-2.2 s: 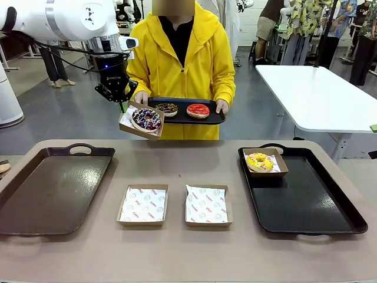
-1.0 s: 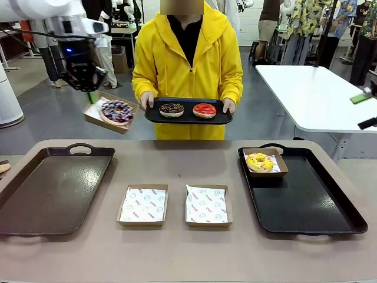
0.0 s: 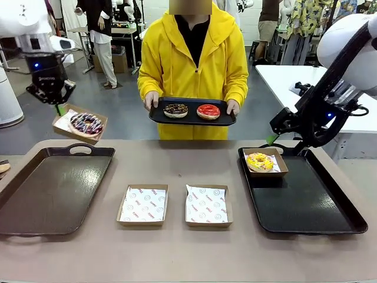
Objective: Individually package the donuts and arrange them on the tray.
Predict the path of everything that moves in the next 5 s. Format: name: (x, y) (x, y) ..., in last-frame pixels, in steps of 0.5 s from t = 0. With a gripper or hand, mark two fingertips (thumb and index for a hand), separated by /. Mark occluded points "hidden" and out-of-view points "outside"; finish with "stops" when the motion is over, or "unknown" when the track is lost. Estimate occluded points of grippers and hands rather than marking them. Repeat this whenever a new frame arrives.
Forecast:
white-drizzled chocolate donut: (86, 125) (87, 124) (88, 123) (82, 131) (75, 145) (74, 149) (75, 147) (77, 144) (84, 154) (90, 158) (93, 159)
paper-lined cardboard box: (80, 124) (81, 123) (82, 123) (76, 131) (69, 145) (68, 149) (69, 146) (71, 144) (79, 154) (84, 157) (87, 159)
robot's left gripper: (60, 116)/(60, 116) (65, 113)/(65, 113) (63, 113)/(62, 113) (60, 120)/(59, 120) (51, 138)/(51, 138) (52, 137)/(52, 137) (52, 137)/(52, 137) (53, 136)/(53, 136) (61, 148)/(61, 148) (66, 150)/(66, 150) (71, 151)/(71, 151)
robot's right gripper: (293, 153)/(269, 143) (292, 152)/(268, 142) (292, 152)/(268, 142) (284, 155)/(257, 146) (258, 180)/(229, 175) (257, 183)/(228, 178) (256, 183)/(228, 177) (251, 195)/(220, 193) (248, 207)/(218, 205) stops

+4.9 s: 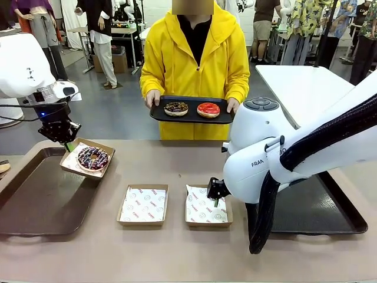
red glazed donut: (209, 110) (209, 110) (209, 110) (208, 109) (208, 109) (207, 108) (206, 107) (204, 102) (203, 98) (201, 94) (200, 116)
paper-lined cardboard box: (209, 206) (209, 206) (209, 206) (210, 206) (211, 206) (214, 187) (217, 169) (215, 157) (214, 146) (213, 134) (213, 134)
hand on the left: (157, 106)/(150, 108) (157, 105)/(150, 108) (157, 105)/(150, 108) (157, 105)/(150, 108) (157, 104)/(150, 107) (155, 102)/(148, 106) (154, 100)/(147, 106) (168, 99)/(168, 103) (183, 98)/(188, 100) (197, 97)/(209, 98) (190, 119)/(204, 123)
robot's left gripper: (70, 151)/(70, 151) (69, 151)/(69, 151) (71, 151)/(63, 150) (76, 149)/(58, 148) (77, 147)/(55, 146) (83, 141)/(61, 142) (57, 118)/(46, 130) (9, 117)/(10, 138) (9, 127)/(12, 148) stops
robot's right gripper: (245, 206)/(216, 204) (246, 207)/(217, 205) (233, 209)/(227, 209) (230, 209)/(229, 209) (229, 208)/(229, 208) (230, 201)/(230, 201) (237, 163)/(236, 163) (232, 135)/(232, 135) stops

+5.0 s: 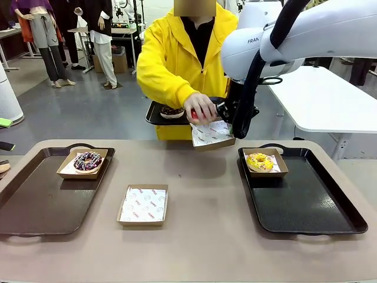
red glazed donut: (200, 116) (210, 136) (211, 136) (233, 139) (275, 156) (292, 178) (291, 183) (291, 183) (291, 186) (288, 187) (282, 189)
chocolate sprinkle donut: (172, 112) (174, 114) (174, 113) (168, 112) (160, 112) (158, 112) (163, 112) (170, 111) (172, 110) stops
paper-lined cardboard box: (213, 134) (213, 136) (213, 136) (236, 139) (281, 155) (299, 176) (298, 181) (298, 182) (298, 184) (295, 186) (289, 189)
small black serving tray: (189, 111) (192, 112) (190, 112) (185, 112) (178, 111) (176, 112) (181, 112) (188, 111) (189, 110) stops
hand on the left: (190, 119)/(204, 123) (195, 138)/(206, 139) (166, 113)/(171, 118) (145, 105)/(141, 112) (138, 106)/(133, 110) (136, 107)/(131, 111) (141, 106)/(136, 110) (148, 105)/(144, 109) (150, 104)/(145, 108) (152, 103)/(146, 108) (153, 102)/(147, 107)
hand on the right: (226, 109)/(232, 111) (227, 108)/(233, 111) (226, 108)/(232, 111) (221, 109)/(227, 111) (215, 109)/(222, 111) (213, 110)/(220, 112) (218, 110)/(225, 113) (225, 111)/(231, 112) (226, 110)/(233, 112) stops
robot's left gripper: (10, 127)/(13, 149) (10, 127)/(13, 149) (10, 127)/(13, 149) (19, 121)/(20, 141) (63, 108)/(51, 122) (110, 145)/(87, 145) (126, 162)/(100, 161) (125, 160)/(100, 159) (126, 161)/(99, 161) (126, 177)/(96, 183) (135, 186)/(105, 191)
robot's right gripper: (231, 132)/(231, 132) (231, 132)/(231, 132) (231, 132)/(231, 132) (250, 131)/(250, 131) (309, 155)/(309, 155) (321, 176)/(320, 176) (318, 182)/(318, 182) (318, 181)/(318, 181) (318, 182)/(318, 182) (315, 186)/(315, 186) (308, 190)/(307, 190)

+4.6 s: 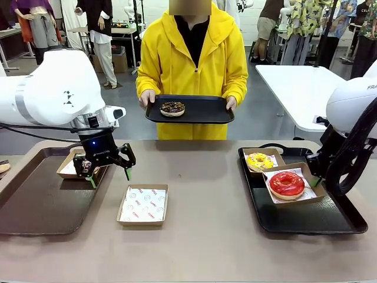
red glazed donut: (286, 186) (281, 190) (277, 194) (278, 196) (280, 200) (281, 203) stops
paper-lined cardboard box: (293, 185) (287, 190) (283, 194) (284, 195) (286, 200) (287, 203) stops
paper-lined cardboard box: (144, 205) (144, 205) (144, 205) (144, 205) (144, 205) (144, 205) (143, 204) (143, 202) (152, 156) (163, 136) (162, 137)
hand on the left: (152, 103)/(146, 107) (153, 102)/(147, 107) (155, 102)/(148, 107) (156, 102)/(148, 107) (156, 102)/(149, 107) (156, 103)/(149, 107) (156, 102)/(149, 107) (156, 101)/(149, 106) (156, 100)/(151, 103) (164, 101)/(173, 95) (166, 108)/(175, 108)
robot's left gripper: (128, 179)/(97, 185) (136, 187)/(105, 192) (136, 190)/(107, 195) (137, 195)/(108, 197) (134, 201)/(114, 199) (132, 201)/(117, 201) (126, 201)/(124, 201) (125, 191)/(125, 191) (133, 142)/(133, 142) (144, 130)/(144, 130) (143, 131)/(143, 131)
robot's right gripper: (313, 185)/(313, 185) (306, 192)/(306, 192) (303, 194)/(303, 194) (304, 196)/(304, 196) (310, 199)/(301, 197) (314, 201)/(297, 198) (324, 200)/(293, 194) (328, 196)/(299, 189) outside outside outside

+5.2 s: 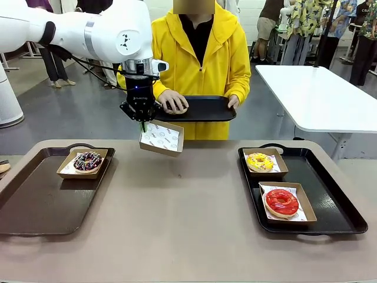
chocolate sprinkle donut: (175, 107) (181, 104) (165, 134) (166, 140) (167, 139) (167, 138) (163, 135) (116, 131) (59, 176) (57, 179) (54, 181)
paper-lined cardboard box: (162, 138) (162, 138) (162, 138) (162, 139) (162, 139) (162, 138) (158, 135) (108, 131) (48, 177) (46, 179) (43, 182)
small black serving tray: (192, 108) (194, 109) (197, 110) (196, 111) (191, 112) (184, 112) (176, 112) (177, 111) (194, 110) (222, 103) (250, 97)
hand on the left: (166, 111)/(176, 113) (168, 104)/(179, 106) (150, 134)/(156, 139) (153, 125)/(156, 128) (152, 106)/(147, 111) (144, 107)/(139, 111) (137, 107)/(132, 111) (137, 107)/(132, 111) (152, 107)/(149, 113) (193, 103)/(192, 109) (234, 100)/(234, 106)
hand on the right: (229, 107)/(235, 109) (231, 107)/(237, 109) (233, 107)/(239, 109) (231, 108)/(238, 110) (226, 110)/(233, 112) (220, 112)/(226, 113) (213, 111)/(220, 114) (214, 111)/(221, 113) (228, 108)/(234, 110) (241, 98)/(248, 99) (253, 88)/(261, 88)
robot's left gripper: (144, 131)/(144, 131) (145, 131)/(144, 131) (145, 131)/(144, 131) (144, 131)/(144, 131) (144, 131)/(144, 131) (144, 131)/(144, 131) (140, 126)/(139, 126) (85, 123)/(84, 123) (27, 164)/(27, 164) (20, 176)/(20, 176) (20, 174)/(20, 174)

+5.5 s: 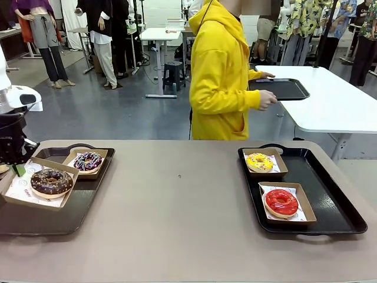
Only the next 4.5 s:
chocolate sprinkle donut: (52, 183) (63, 200) (66, 201) stops
paper-lined cardboard box: (40, 184) (54, 201) (57, 202) (57, 206) stops
small black serving tray: (278, 90) (290, 93) (303, 97) (319, 105) (324, 108) stops
hand on the left: (274, 97)/(277, 102) (292, 100)/(296, 106) (307, 105)/(311, 111) (324, 114)/(328, 121) (329, 117)/(337, 124) stops
hand on the right: (266, 78)/(274, 77) (268, 80)/(276, 79) (279, 85)/(287, 85) (297, 94)/(303, 92) (302, 98)/(308, 93) stops
robot's left gripper: (21, 175)/(21, 175) (38, 189)/(38, 189) (41, 192)/(39, 191) (45, 191)/(33, 191) (51, 175)/(29, 177) (23, 130)/(9, 144) outside outside outside outside

